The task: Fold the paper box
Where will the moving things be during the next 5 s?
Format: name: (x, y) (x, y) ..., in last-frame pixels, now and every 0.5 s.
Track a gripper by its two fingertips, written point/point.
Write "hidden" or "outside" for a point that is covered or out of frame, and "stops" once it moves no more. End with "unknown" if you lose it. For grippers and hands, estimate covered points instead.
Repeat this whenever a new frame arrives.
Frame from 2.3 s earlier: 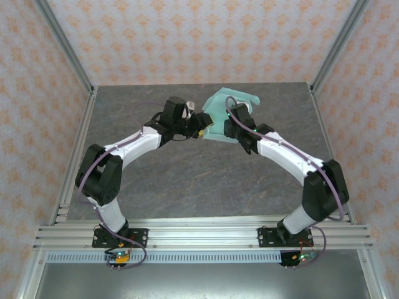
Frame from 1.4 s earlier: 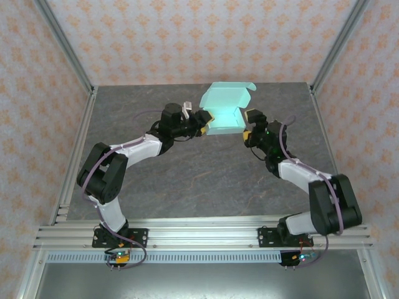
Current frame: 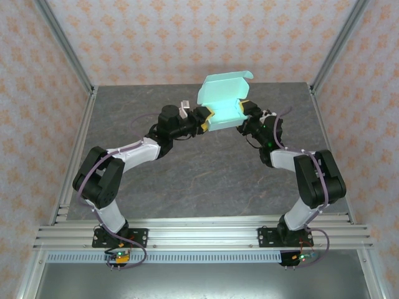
mint green paper box: (223, 102) (223, 105) (222, 109) (218, 120) (214, 132) (211, 135) stops
robot's left gripper: (212, 120)/(213, 113) (211, 120)/(213, 113) (211, 125)/(213, 119) (206, 130)/(209, 124) (199, 140)/(204, 137) (189, 145)/(199, 140) (178, 120)/(196, 117) (186, 127)/(202, 124) (195, 129)/(209, 123) (193, 148)/(206, 142) (174, 114)/(190, 108)
robot's right gripper: (240, 103)/(236, 114) (239, 104)/(236, 112) (236, 112)/(237, 118) (237, 113)/(241, 127) (236, 126)/(249, 132) (238, 111)/(253, 118) (235, 109)/(247, 121) (222, 111)/(232, 124) (219, 109)/(227, 124) (219, 124)/(227, 137) (229, 110)/(238, 126)

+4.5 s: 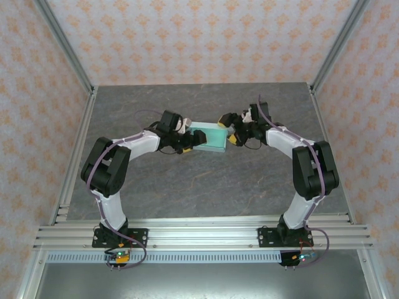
mint green paper box: (208, 136) (209, 135) (209, 135) (214, 139) (214, 141) (214, 143) stops
robot's left gripper: (193, 148)/(206, 141) (174, 115)/(191, 108) (190, 122)/(198, 113) (198, 128)/(203, 121) (195, 144)/(201, 139) (193, 148)/(200, 144) (186, 146)/(198, 142) (193, 151)/(202, 149) (197, 149)/(201, 148) (196, 148)/(199, 147) (191, 145)/(198, 142)
robot's right gripper: (219, 124)/(227, 136) (229, 110)/(238, 126) (224, 118)/(229, 133) (224, 124)/(228, 136) (224, 132)/(233, 146) (229, 135)/(241, 147) (230, 146)/(242, 153) (233, 139)/(245, 145) (234, 138)/(245, 147) (228, 136)/(236, 148) (227, 134)/(230, 143)

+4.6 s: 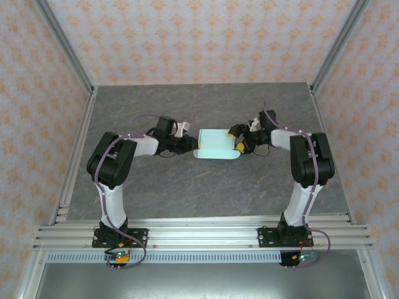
mint green paper box: (216, 145) (216, 143) (216, 141) (216, 141) (216, 141) (214, 144) (211, 149) (209, 157) stops
robot's left gripper: (196, 148)/(199, 147) (190, 140)/(199, 138) (191, 133)/(205, 150) (199, 137)/(203, 152) (201, 139)/(203, 148) (197, 143)/(199, 151) (195, 146)/(196, 155) (193, 152)/(194, 161) (195, 152)/(196, 161) (196, 152)/(198, 161) (197, 151)/(200, 161)
robot's right gripper: (227, 135)/(234, 146) (228, 133)/(230, 141) (229, 136)/(231, 145) (229, 138)/(231, 146) (229, 136)/(231, 145) (233, 130)/(239, 144) (230, 143)/(241, 143) (226, 148)/(235, 142) (222, 148)/(225, 146) (224, 146)/(228, 144) (224, 144)/(226, 144)

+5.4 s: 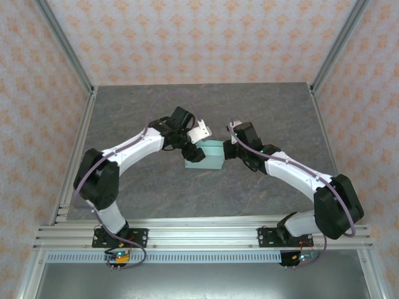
mint green paper box: (205, 154) (205, 147) (206, 140) (206, 137) (207, 137) (209, 140) (209, 140) (211, 140) (208, 140) (205, 142) (205, 148)
robot's left gripper: (197, 144)/(203, 156) (179, 134)/(190, 145) (178, 137)/(190, 148) (186, 125)/(198, 135) (197, 123)/(209, 133) (193, 125)/(206, 130) (188, 116)/(201, 119) (190, 138)/(203, 142) (187, 139)/(200, 142) (174, 121)/(188, 125) (182, 129)/(194, 136)
robot's right gripper: (226, 145)/(227, 145) (226, 145)/(227, 145) (223, 144)/(224, 144) (218, 145)/(218, 144) (215, 147)/(216, 147) (223, 149)/(230, 149) (231, 145)/(239, 150) (221, 142)/(227, 145) (221, 143)/(222, 143) (218, 136)/(219, 136) (216, 140)/(216, 139)

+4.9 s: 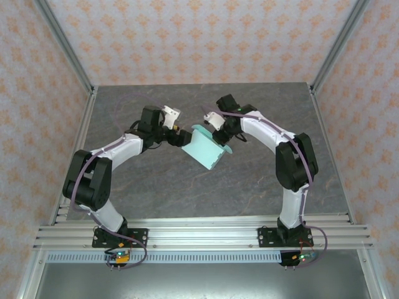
robot's left gripper: (179, 129)/(192, 136) (188, 132)/(199, 140) (192, 135)/(202, 144) (183, 130)/(196, 143) (178, 149)/(193, 160) (181, 144)/(197, 154) (190, 146)/(198, 152) (187, 143)/(199, 152) (184, 137)/(196, 147) stops

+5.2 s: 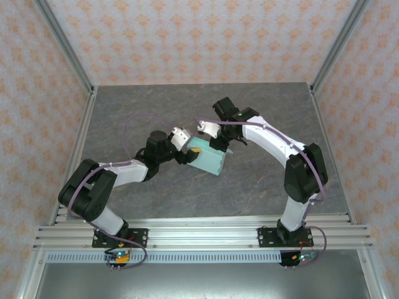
robot's left gripper: (188, 136)/(199, 148) (190, 139)/(200, 149) (190, 137)/(201, 147) (189, 139)/(201, 149) (184, 141)/(198, 153) (183, 148)/(198, 160) (183, 145)/(199, 157) (179, 140)/(196, 151) (182, 138)/(197, 151) (172, 135)/(190, 143) (162, 145)/(181, 148)
robot's right gripper: (212, 146)/(213, 144) (212, 146)/(213, 145) (210, 145)/(211, 144) (210, 145)/(211, 144) (211, 145)/(211, 144) (210, 146)/(210, 145) (209, 146)/(209, 146) (208, 146)/(209, 145) (209, 149)/(209, 148) (208, 153)/(211, 144) (205, 147)/(210, 137)

